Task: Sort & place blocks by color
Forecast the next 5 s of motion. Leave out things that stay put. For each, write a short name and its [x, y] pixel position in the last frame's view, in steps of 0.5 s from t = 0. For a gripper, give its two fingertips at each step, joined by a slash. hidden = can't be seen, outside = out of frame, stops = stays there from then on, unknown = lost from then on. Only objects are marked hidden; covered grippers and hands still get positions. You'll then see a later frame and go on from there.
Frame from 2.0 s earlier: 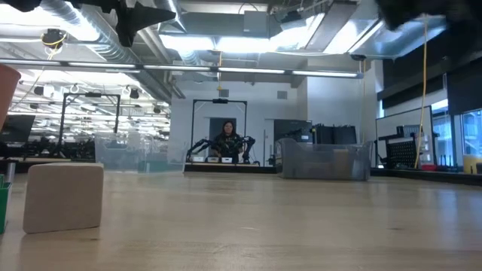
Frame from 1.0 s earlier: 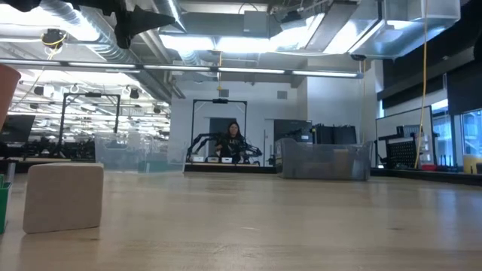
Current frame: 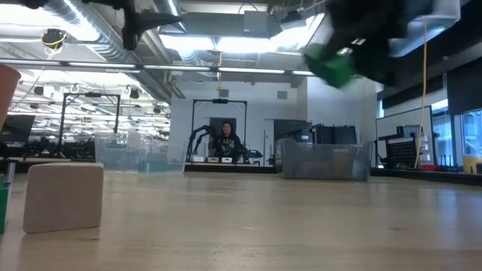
green rectangular block: [328, 66] [280, 69] [259, 70] [255, 69] [229, 56] [204, 42] [178, 49] [152, 86] [137, 128] [128, 150] [125, 155]
robot's left gripper: [184, 17]/outside [223, 69]/[235, 37] [246, 82]/[262, 46] [247, 81]/[261, 51] [249, 69]/[254, 56] [218, 73]/[221, 64] [172, 33]/[174, 26] [149, 87]/[153, 82] [133, 126]/[139, 124] [127, 146]/[133, 145] [130, 139]/[144, 135]
robot's right gripper: [319, 64]/[325, 82] [261, 54]/[264, 65] [255, 79]/[258, 88] [252, 72]/[255, 82] [250, 67]/[254, 80] [314, 47]/[317, 69] [326, 24]/[332, 73] outside/[314, 50] outside/[315, 53] [311, 1]/[315, 54] [312, 5]/[316, 57]

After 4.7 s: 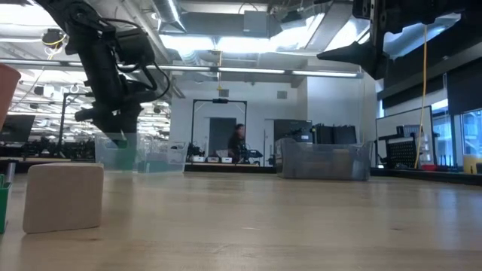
tan wooden cube: [63, 198] [63, 198] [63, 198] [63, 198] [63, 198] [63, 198] [63, 198] [77, 198] [90, 197] [97, 186] [148, 140]
robot's left gripper: [125, 146]/[134, 145] [144, 112]/[159, 105] [185, 25]/[189, 0] [183, 11]/outside [185, 20]/outside [177, 10]/outside [151, 104]/[51, 109] [144, 175]/[55, 185] [155, 163]/[75, 170] [145, 207]/[65, 217] [141, 156]/[112, 152]
robot's right gripper: [312, 5]/[316, 57] [312, 5]/[316, 57] outside/[313, 47] outside/[307, 28] outside/[317, 42] [330, 7]/[327, 52] [332, 10]/[329, 54] [329, 9]/[327, 53] [329, 9]/[327, 53] [327, 11]/[327, 54] [329, 13]/[328, 56]

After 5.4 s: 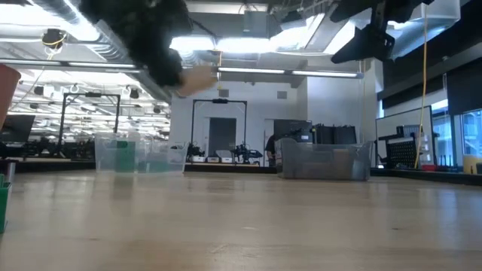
tan wooden cube: [194, 80] [205, 31] [227, 7] [250, 1] [255, 1] [273, 4] [311, 7] [319, 16] [306, 64] [306, 135] [310, 166]
robot's left gripper: [187, 95]/[182, 88] [209, 44]/[209, 31] [228, 16]/[228, 1] [266, 2]/outside [266, 1]/outside [264, 14]/outside [207, 3]/outside outside stops
robot's right gripper: [331, 23]/[332, 62] outside/[310, 37] outside/[287, 37] outside/[261, 14] outside/[260, 1] outside outside/[321, 6] outside/[325, 2] [298, 68]/[304, 73] [297, 132]/[306, 134] [294, 131]/[309, 135]

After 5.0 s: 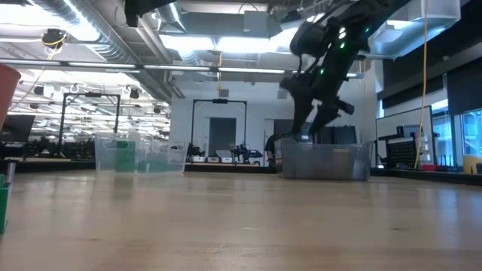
robot's left gripper: outside outside [181, 5]/outside [171, 22]/outside [104, 78]/[96, 12] outside outside outside outside outside outside
robot's right gripper: [294, 131]/[309, 135] [296, 6]/[300, 30] outside outside outside/[328, 10] outside/[329, 12] outside/[330, 14] outside/[330, 15] outside/[331, 16] outside/[333, 19] [331, 2]/[335, 23]

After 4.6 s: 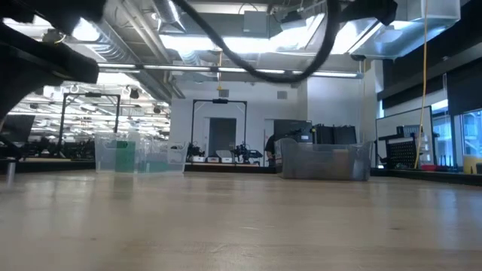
green studded toy brick: hidden hidden [95, 143] [207, 24] [215, 10] [215, 10] [185, 85] [157, 137] [158, 166] stops
robot's left gripper: outside outside [52, 195]/[16, 203] [221, 24]/[222, 16] [221, 6]/outside [221, 5]/outside [192, 83]/[197, 80] [158, 137]/[165, 138] [168, 132]/[178, 127] [225, 17]/[226, 10] outside
robot's right gripper: outside/[335, 21] [331, 3]/[335, 23] [332, 5]/[336, 25] [339, 19]/[342, 35] outside/[300, 14] outside/[292, 8] [291, 10]/[297, 30] [292, 17]/[298, 36] [292, 17]/[298, 37] [292, 5]/[298, 26] outside/[296, 15]

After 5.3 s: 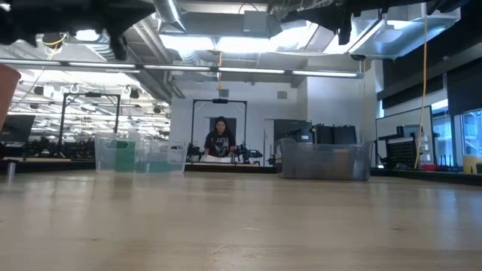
robot's left gripper: [157, 6]/[156, 6] [132, 23]/[132, 23] [124, 72]/[124, 72] [123, 80]/[122, 79] stops
robot's right gripper: outside/[296, 15] outside/[296, 15] outside/[296, 16] [338, 15]/[338, 24] [388, 54]/[388, 54] [383, 48]/[383, 49] [411, 46]/[410, 46] stops

